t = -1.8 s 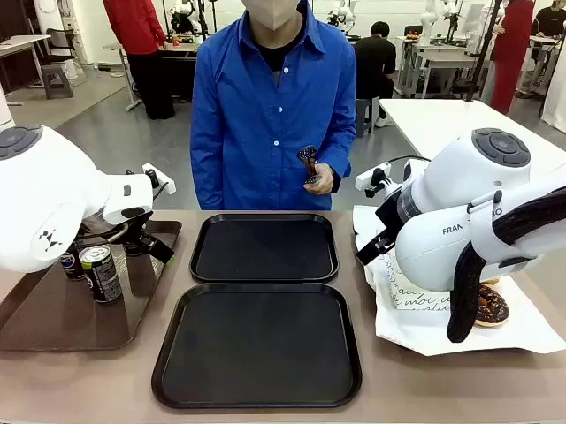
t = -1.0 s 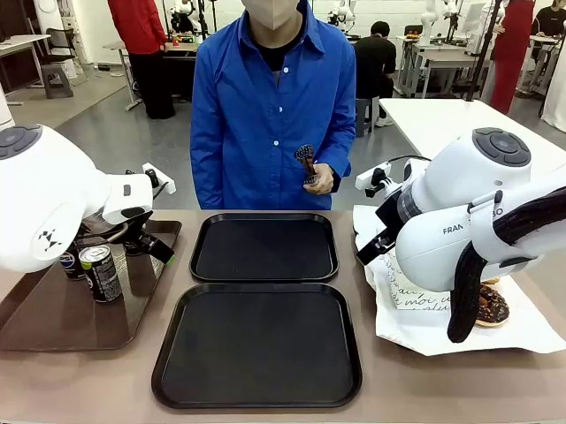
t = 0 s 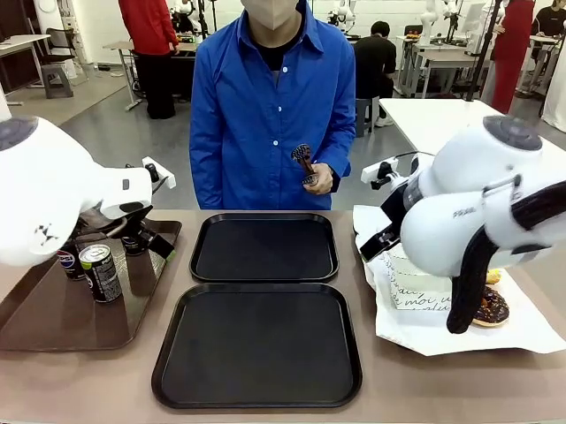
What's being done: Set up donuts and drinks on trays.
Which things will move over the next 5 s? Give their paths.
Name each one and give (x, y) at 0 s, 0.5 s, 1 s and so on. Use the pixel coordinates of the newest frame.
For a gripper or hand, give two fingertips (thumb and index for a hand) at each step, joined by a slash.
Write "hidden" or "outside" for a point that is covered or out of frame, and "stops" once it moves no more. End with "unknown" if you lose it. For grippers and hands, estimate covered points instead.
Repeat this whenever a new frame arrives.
chocolate sprinkle donut: hidden hidden hidden (454, 238) (454, 238) (454, 238) (454, 238) (454, 238) (454, 237) (453, 221) (443, 198)
metal tongs: (306, 165) (306, 165) (306, 165) (306, 165) (307, 166) (313, 168) (382, 173) (466, 184) (495, 199) (491, 190) (463, 186)
hand on the left: outside outside outside outside outside outside outside outside outside (225, 210)/(218, 218) (253, 199)/(251, 207)
hand on the right: (310, 170)/(303, 185) (310, 169)/(303, 185) (310, 169)/(303, 185) (311, 169)/(304, 185) (311, 170)/(305, 187) (318, 171)/(311, 189) (388, 167)/(390, 184) (473, 176)/(484, 187) (500, 200)/(510, 205) (496, 182)/(508, 190) (464, 171)/(479, 187)
robot's left gripper: (170, 257)/(141, 238) (119, 272)/(98, 246) (66, 281)/(47, 251) (47, 230)/(37, 238) (13, 197)/(13, 237) outside outside outside outside outside outside
robot's right gripper: (395, 240)/(364, 258) (449, 263)/(420, 279) (510, 267)/(478, 286) (547, 297)/(531, 278) outside outside outside stops

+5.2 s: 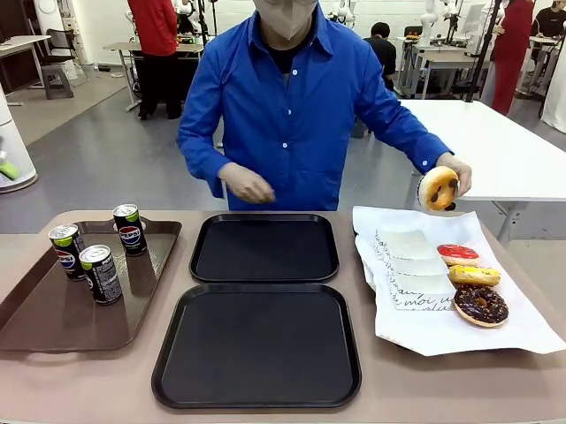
chocolate sprinkle donut: (438, 189) (429, 173) (386, 163) (342, 154) (302, 174) (275, 198) (303, 238) (304, 251) stops
white paper donut holder: (402, 246) (402, 246) (343, 227) (284, 208) (275, 207) (273, 214) (300, 250) (305, 258) stops
metal tongs: (447, 188) (436, 179) (404, 172) (371, 164) (341, 172) (321, 174) (342, 151) (346, 145) (341, 145) (336, 147) (331, 148)
hand on the left: (272, 191)/(273, 200) (379, 227)/(383, 245) (322, 208)/(325, 226) (264, 190)/(266, 207) (256, 190)/(257, 204) (254, 198)/(255, 209) (278, 233)/(282, 246) (251, 194)/(249, 205) outside outside outside
hand on the right: (443, 173)/(460, 193) (433, 172)/(444, 192) (406, 167)/(413, 185) (378, 163)/(382, 178) (349, 167)/(351, 180) (328, 169)/(329, 180) (344, 161)/(341, 173) (340, 154)/(342, 169) (334, 153)/(336, 168) (328, 153)/(329, 168) (322, 153)/(322, 169)
robot's left gripper: (19, 179)/outside (93, 217)/(40, 225) (109, 242)/(58, 242) (106, 236)/(56, 236) (109, 239)/(60, 240) (114, 246)/(67, 245) (114, 246)/(68, 246) (118, 253)/(72, 253) (121, 262)/(76, 262) (122, 269)/(81, 269) (114, 269)/(90, 269)

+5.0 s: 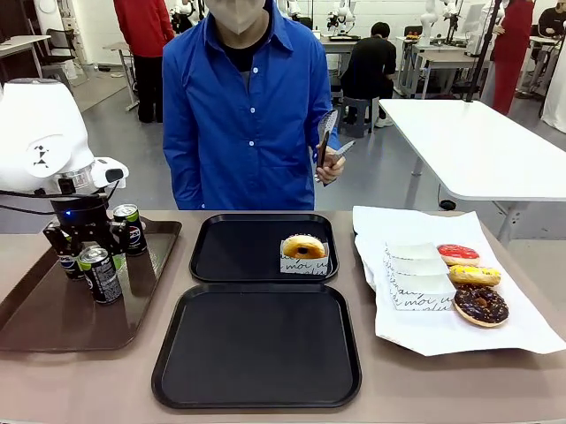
black Pepsi can: (101, 274) (95, 274) (71, 242) (53, 224) (96, 214) (156, 205) (112, 221) (38, 234) (71, 232) (110, 229) (149, 227)
red glazed donut: (457, 256) (457, 256) (457, 256) (456, 255) (458, 243) (458, 210) (438, 178) (415, 159) (383, 154) (340, 167) (296, 180)
white paper donut holder: (412, 260) (412, 260) (412, 260) (411, 260) (409, 260) (409, 260) (409, 260) (391, 233) (353, 194) (324, 197) (294, 200)
metal tongs: (331, 148) (378, 165) (458, 194) (482, 220) (471, 215) (456, 195) (426, 180) (410, 169) (393, 158) (367, 152) (340, 147)
hand on the left: outside outside outside outside outside (271, 194)/(270, 205) (354, 220)/(354, 233) (370, 219)/(375, 233) (329, 179)/(336, 193) (299, 181)/(305, 195) (270, 183)/(273, 197)
hand on the right: (322, 153)/(322, 169) (377, 163)/(387, 179) (455, 184)/(475, 200) (473, 209)/(497, 219) (463, 204)/(483, 211) (447, 187)/(465, 195) (418, 174)/(432, 185) (406, 166)/(414, 178) (394, 162)/(396, 173) (371, 157)/(372, 169) (349, 152)/(347, 166)
robot's left gripper: (114, 269)/(90, 269) (106, 272)/(89, 273) (88, 227)/(55, 227) (70, 220)/(34, 221) (110, 205)/(78, 204) (185, 195)/(158, 195) (113, 213)/(84, 211) (59, 226)/(29, 224) (86, 222)/(57, 219) (142, 211)/(115, 208) (194, 215)/(169, 214)

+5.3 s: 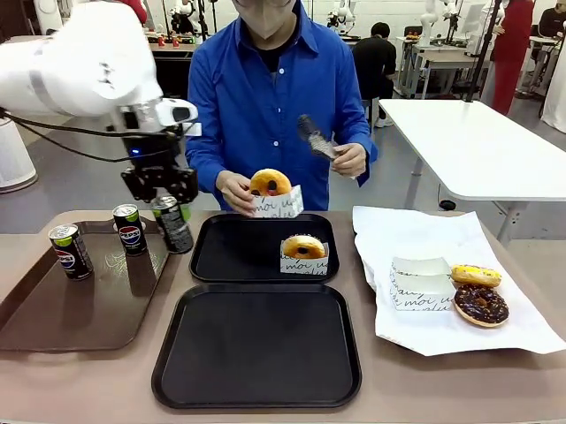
black Pepsi can: (172, 225) (83, 236) (52, 238) (93, 222) (157, 214) (194, 224) (211, 238) (215, 242) stops
red glazed donut: (270, 187) (298, 284) (310, 357) stops
yellow glazed donut: (476, 276) (476, 276) (476, 276) (476, 276) (476, 276) (476, 276) (476, 276) (476, 276) (476, 276) (471, 268) (466, 257)
white paper donut holder: (276, 202) (301, 302) (308, 366) stops
metal tongs: (325, 144) (348, 144) (355, 151) (344, 151) (327, 149) (327, 154) (338, 164) (408, 187) (495, 213) (507, 216) (501, 213)
hand on the left: (252, 185)/(255, 199) (276, 272)/(274, 296) (278, 314)/(274, 338) (238, 238)/(233, 252) outside outside outside outside outside outside outside
hand on the right: (336, 149)/(333, 163) (355, 153)/(348, 166) (362, 159)/(354, 173) (350, 164)/(342, 176) (333, 162)/(325, 174) (335, 163)/(331, 178) (350, 168)/(351, 185) (419, 177)/(433, 193) (499, 200)/(514, 217) (509, 208)/(522, 219) (501, 212)/(514, 216)
robot's left gripper: (189, 219)/(165, 217) (67, 233)/(42, 231) (69, 232)/(44, 230) (104, 215)/(79, 211) (179, 203)/(154, 200) (216, 224)/(192, 221) (229, 233)/(206, 232) (232, 238)/(200, 236) (236, 223)/(198, 222) (207, 223)/(164, 220) (182, 241)/(138, 237)

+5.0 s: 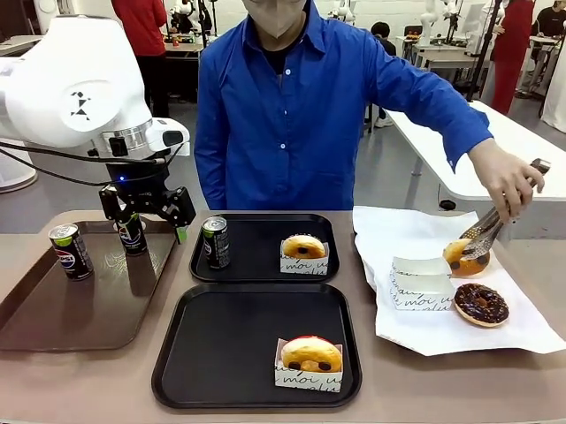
yellow glazed donut: (466, 257) (455, 223) (433, 187) (416, 168) (414, 167) (392, 152) (357, 143) (280, 156) (250, 179) (256, 190) (288, 207)
white paper donut holder: (419, 275) (419, 275) (419, 275) (419, 275) (419, 275) (338, 223) (267, 184) (245, 196) (246, 201) (255, 202) (289, 217)
metal tongs: (501, 213) (479, 197) (436, 187) (407, 180) (402, 178) (388, 170) (363, 164) (310, 170) (294, 177) (302, 173) (353, 155)
hand on the left: outside (220, 208)/(214, 217) (250, 194)/(246, 205) (337, 194)/(338, 211) (393, 250)/(395, 264) (315, 204)/(316, 220) (249, 170)/(247, 187) (232, 177)/(229, 192) (232, 179)/(230, 193) (239, 184)/(239, 197) (269, 204)/(274, 218)
hand on the right: (501, 212)/(514, 216) (479, 191)/(491, 199) (431, 180)/(440, 193) (397, 175)/(404, 189) (393, 174)/(399, 190) (381, 171)/(383, 185) (363, 168)/(360, 181) (321, 170)/(318, 181) (297, 178)/(301, 183) (302, 176)/(306, 184) (346, 161)/(347, 176)
robot's left gripper: (182, 241)/(138, 237) (186, 236)/(142, 233) (97, 203)/(47, 209) (60, 203)/(11, 213) (60, 199)/(10, 208) (70, 211)/(22, 216) (81, 225)/(40, 224) (84, 233)/(45, 231) (85, 241)/(46, 240) (73, 245)/(66, 245) (75, 245)/(64, 245)

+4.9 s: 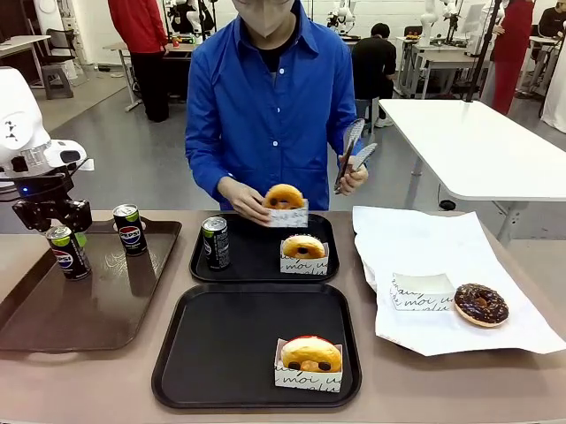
black Pepsi can: (68, 253) (58, 245) (36, 249) (13, 254) (71, 257) (129, 261) (171, 280) (135, 292) (65, 299) (46, 295) (56, 287)
yellow glazed donut: (284, 202) (305, 223) stops
white paper donut holder: (286, 214) (304, 231) stops
white paper donut holder: (423, 292) (423, 292) (423, 292) (423, 292) (423, 292) (423, 292) (423, 292) (366, 261) (272, 208) (236, 183) (238, 178)
metal tongs: (352, 155) (357, 155) (343, 154) (328, 153) (348, 154) (367, 156) (385, 158) (406, 181) (434, 218) (452, 246) (460, 260)
hand on the left: (265, 201)/(271, 214) (285, 219)/(289, 233) (241, 214)/(240, 226) (196, 209)/(191, 218) (262, 215)/(261, 225) (328, 221)/(332, 232) (392, 267)/(400, 283) (348, 245)/(350, 262) (260, 189)/(255, 207) (225, 163)/(218, 180) (225, 159)/(220, 176)
hand on the right: (346, 162)/(346, 177) (349, 159)/(351, 175) (336, 159)/(338, 174) (322, 160)/(325, 174) (339, 160)/(345, 173) (356, 160)/(364, 172) (371, 160)/(380, 175) (388, 178)/(400, 190) (412, 207)/(428, 213) (428, 231)/(447, 238) (435, 244)/(455, 253)
robot's left gripper: (77, 245)/(62, 244) (71, 236)/(46, 236) (26, 237)/outside (26, 241)/outside (63, 232)/(35, 228) (138, 241)/(116, 228) (186, 281)/(171, 264) (190, 288)/(174, 271) (128, 286)/(115, 268) (42, 300)/(30, 281) (89, 272)/(75, 256)

